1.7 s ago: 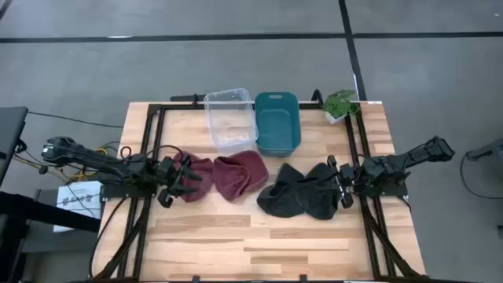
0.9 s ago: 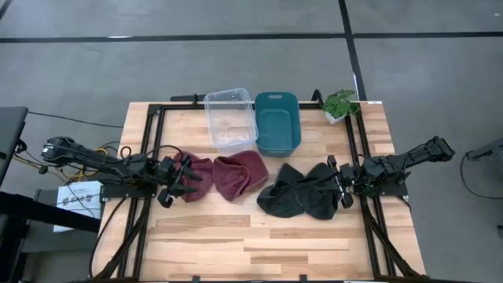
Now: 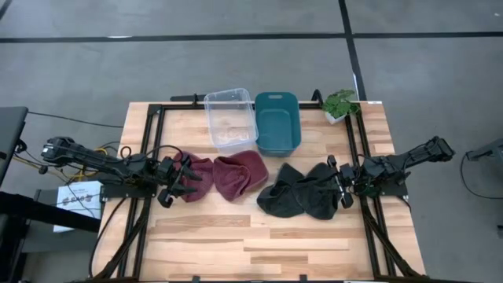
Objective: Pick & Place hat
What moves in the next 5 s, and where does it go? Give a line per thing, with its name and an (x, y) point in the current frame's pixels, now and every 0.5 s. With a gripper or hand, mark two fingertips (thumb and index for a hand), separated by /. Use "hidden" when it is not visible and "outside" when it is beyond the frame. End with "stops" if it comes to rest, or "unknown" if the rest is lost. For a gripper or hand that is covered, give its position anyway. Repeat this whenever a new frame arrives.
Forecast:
robot's left gripper: (202, 181)/(198, 190) (202, 181)/(198, 190) (201, 180)/(197, 189) (204, 181)/(200, 191) (212, 179)/(210, 188) (213, 183)/(211, 191) (217, 185)/(215, 193) (213, 187)/(212, 195) (213, 194)/(211, 202) (218, 193)/(217, 203) (212, 182)/(213, 192)
robot's right gripper: (315, 189)/(314, 184) (315, 189)/(314, 184) (315, 188)/(313, 183) (314, 184)/(313, 179) (315, 180)/(314, 175) (316, 174)/(315, 170) (312, 176)/(311, 172) (308, 179)/(308, 175) stops

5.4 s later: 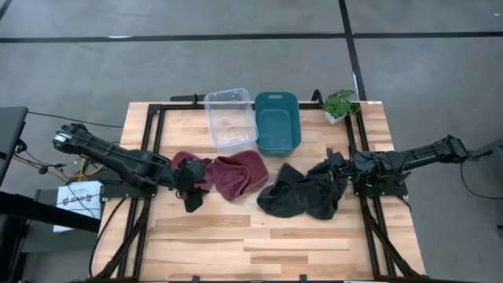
maroon cap: (193, 176) (193, 176) (192, 176) (192, 176) (192, 176) (192, 176) (192, 176) (193, 177) (194, 181) (197, 182) (203, 180)
robot's left gripper: (206, 182)/(208, 191) (200, 187)/(203, 195) (200, 190)/(203, 198) (196, 190)/(201, 197) (198, 192)/(200, 195) (199, 194)/(199, 194) (198, 194)/(198, 194) (198, 195)/(198, 195) (205, 198)/(205, 198) (210, 195)/(210, 195) (208, 189)/(208, 189)

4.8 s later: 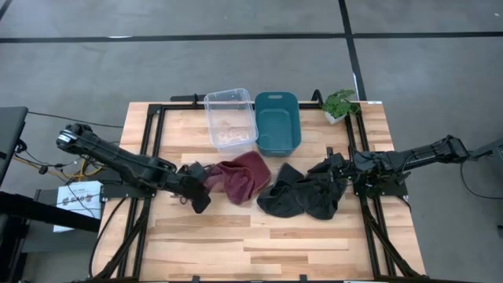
maroon cap: (201, 181) (206, 179) (209, 180) (211, 178) (216, 169) (224, 157) (228, 143) (226, 130) (223, 114) (226, 113) (227, 118)
robot's left gripper: (209, 191)/(209, 191) (209, 188)/(209, 188) (218, 187)/(218, 187) (212, 180)/(212, 180) (215, 165)/(215, 165) (222, 152)/(222, 152) (224, 135)/(224, 135) (221, 119)/(221, 119) (216, 103)/(216, 103) (224, 101)/(224, 101) (227, 115)/(227, 115)

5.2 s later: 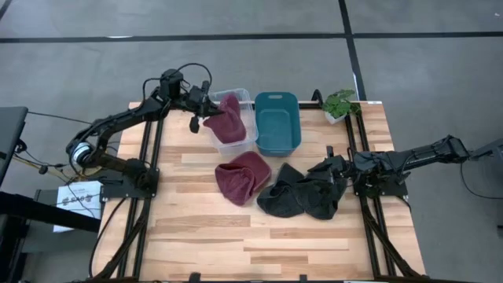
maroon cap: (226, 120) (224, 109) (227, 104) (228, 101) stops
human hand: outside (184, 274)/(184, 265) (188, 265)/(188, 254) (188, 257)/(189, 246) (188, 256)/(189, 246) (188, 260)/(189, 243) (187, 265)/(186, 239) (186, 270)/(181, 233) (183, 276)/(176, 249) (182, 281)/(174, 265) outside
robot's left gripper: (224, 112)/(224, 112) (221, 104)/(221, 104) (225, 93)/(225, 93) (222, 88)/(222, 88) (223, 92)/(223, 92) (224, 89)/(224, 89) (224, 87)/(224, 88) (223, 84)/(224, 89) (221, 74)/(223, 84) (225, 99)/(226, 111) (228, 150)/(227, 162)

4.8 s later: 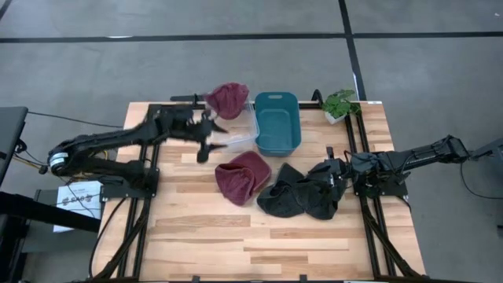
maroon cap: (244, 178) (244, 178) (244, 178) (244, 178) (245, 177) (245, 179) (244, 183) (240, 187) (234, 190) (233, 185) (232, 179)
robot's left gripper: (228, 133)/(227, 146) (225, 168)/(224, 178) (225, 178)/(225, 187) (225, 185)/(225, 194) (224, 188)/(224, 197) (225, 194)/(225, 198) (226, 198)/(226, 198) (227, 196)/(227, 196) (222, 194)/(222, 194) (219, 189)/(219, 189) (218, 177)/(218, 177)

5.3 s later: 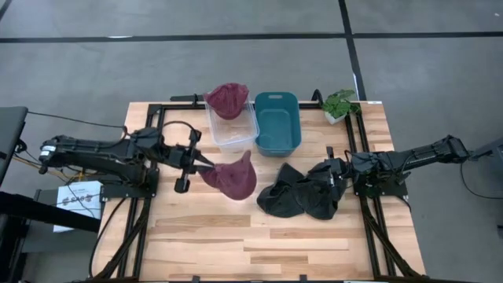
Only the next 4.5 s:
maroon cap: (232, 176) (232, 148) (229, 123) (228, 117) (228, 114) stops
robot's left gripper: (217, 167)/(217, 168) (217, 141)/(217, 141) (213, 115)/(214, 115) (220, 101)/(220, 102) (221, 96)/(221, 97) (225, 99)/(225, 99) stops

